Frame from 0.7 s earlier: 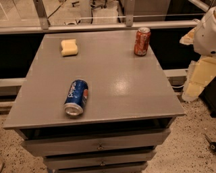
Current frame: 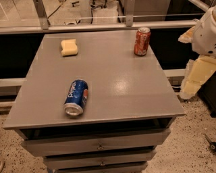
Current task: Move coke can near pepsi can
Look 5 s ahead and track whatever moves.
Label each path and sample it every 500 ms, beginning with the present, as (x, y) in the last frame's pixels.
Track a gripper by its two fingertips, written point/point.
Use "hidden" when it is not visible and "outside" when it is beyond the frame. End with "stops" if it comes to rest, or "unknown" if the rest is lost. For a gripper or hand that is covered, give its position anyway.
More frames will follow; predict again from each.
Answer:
red coke can: (142, 42) (142, 42) (142, 42) (142, 42) (142, 42) (142, 42) (141, 41) (141, 39) (142, 36) (141, 38) (135, 47)
robot gripper: (184, 96)/(180, 40) (169, 81)/(172, 33) (158, 68)/(169, 28) (150, 57)/(167, 24) (143, 52)/(163, 25) (135, 50)/(154, 28) (134, 46)/(147, 30) (135, 40)/(145, 29) (136, 38)/(146, 26) (134, 40)/(145, 27) (129, 49)/(139, 36)

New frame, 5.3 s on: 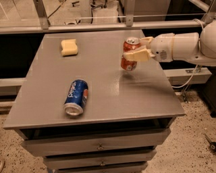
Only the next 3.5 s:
red coke can: (130, 54) (125, 59) (116, 67) (107, 74) (101, 77) stops
robot gripper: (125, 56)/(134, 42) (119, 61)/(129, 47) (110, 69)/(120, 54) (101, 76)/(111, 60) (94, 80)/(104, 63) (99, 83)/(108, 59) (104, 86)/(113, 54) (107, 89)/(115, 51)

